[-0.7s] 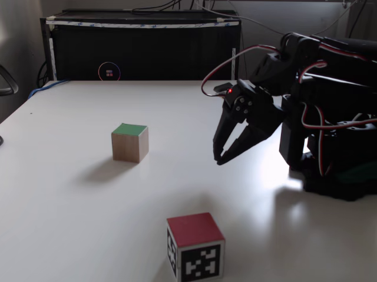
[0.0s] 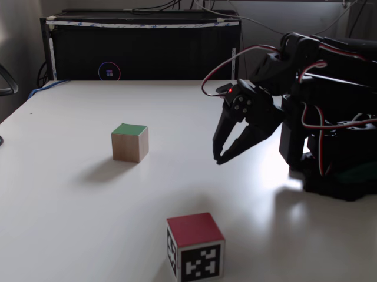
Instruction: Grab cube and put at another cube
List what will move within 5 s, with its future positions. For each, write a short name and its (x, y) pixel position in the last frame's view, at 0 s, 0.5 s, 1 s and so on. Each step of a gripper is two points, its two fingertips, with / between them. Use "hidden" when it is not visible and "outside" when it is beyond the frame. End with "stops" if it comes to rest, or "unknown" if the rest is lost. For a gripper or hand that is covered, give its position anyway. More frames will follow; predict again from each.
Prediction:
green-topped wooden cube: (130, 143) (130, 143) (130, 143) (130, 143) (130, 143) (131, 140) (137, 123) (148, 114) (185, 142) (213, 180) (207, 189)
gripper: (219, 163)/(219, 163) (185, 114)/(163, 100) (165, 106)/(120, 88) (155, 122)/(114, 114) (153, 139)/(113, 135) (146, 148)/(114, 144) (143, 142)/(120, 138) (164, 116)/(134, 106) (205, 139)/(169, 133) (235, 183)/(196, 187) (227, 192)/(187, 196)

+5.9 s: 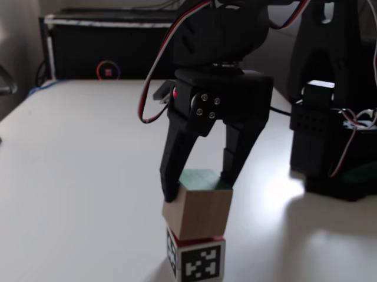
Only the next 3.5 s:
gripper: (217, 201)/(176, 206) (219, 203)/(171, 210) (220, 181)/(155, 188) (224, 10)/outside (222, 50)/(198, 6) (214, 145)/(213, 144) (220, 164)/(219, 163) (220, 164)/(219, 163)

